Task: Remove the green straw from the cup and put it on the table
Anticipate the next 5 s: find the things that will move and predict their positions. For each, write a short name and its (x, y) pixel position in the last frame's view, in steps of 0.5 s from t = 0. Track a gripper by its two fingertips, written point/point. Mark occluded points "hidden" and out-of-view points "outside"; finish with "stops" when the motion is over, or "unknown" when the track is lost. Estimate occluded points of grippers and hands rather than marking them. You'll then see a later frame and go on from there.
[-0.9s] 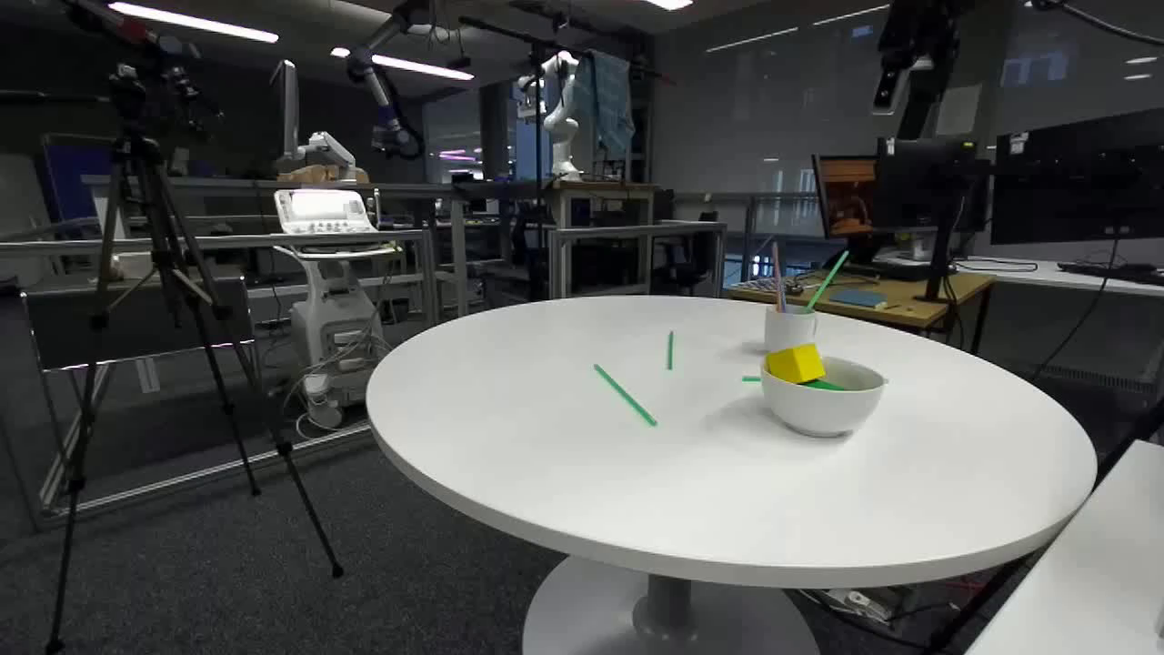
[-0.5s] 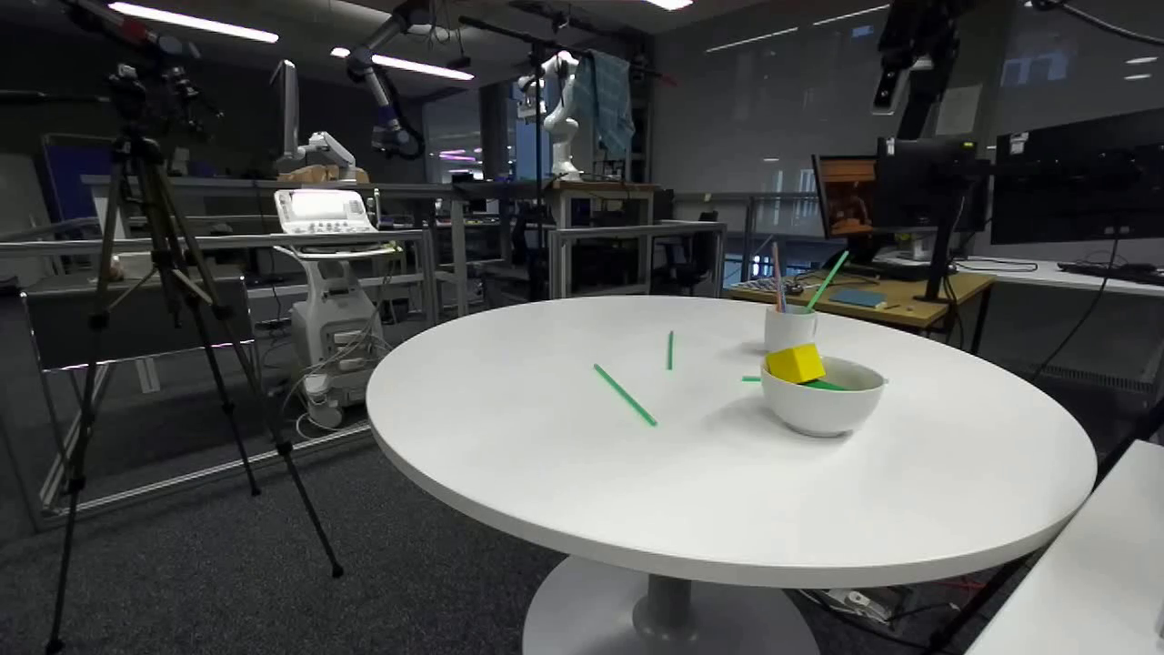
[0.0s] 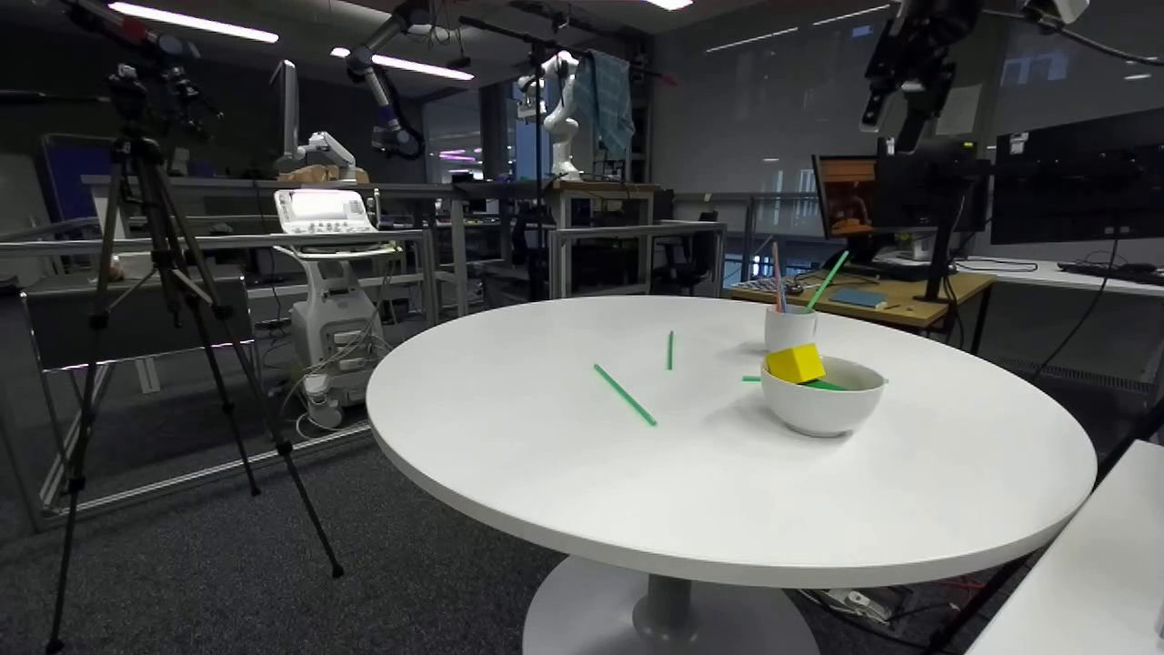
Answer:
gripper: (900, 154)/(869, 136) (867, 182)/(829, 173) (837, 223)/(800, 219) (834, 239)/(795, 235) (835, 242)/(795, 237) (840, 255)/(799, 248) (844, 257)/(803, 246) (859, 261)/(813, 253) (863, 265)/(816, 261) (849, 285)/(804, 284) (836, 292)/(810, 291)

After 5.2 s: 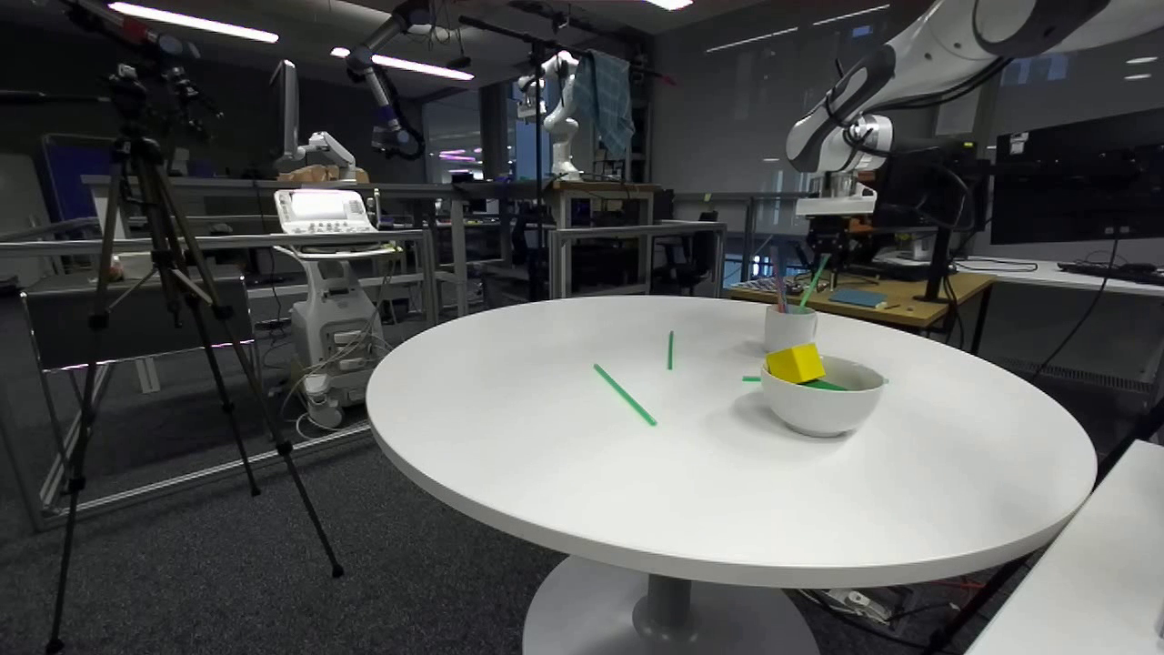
green straw: (804, 300) (812, 299) (813, 277) (804, 250) (791, 222) (756, 232) (742, 275) (746, 314) (756, 344) (770, 364) (784, 364)
gripper: (832, 290)/(816, 289) (826, 283)/(825, 283) (823, 263)/(823, 263) (824, 212)/(824, 212) (801, 196)/(801, 196) (752, 215)/(752, 215) (730, 259)/(729, 259) (729, 291)/(726, 291) (742, 286)/(714, 285) (751, 267)/(709, 265) (770, 223)/(728, 218)

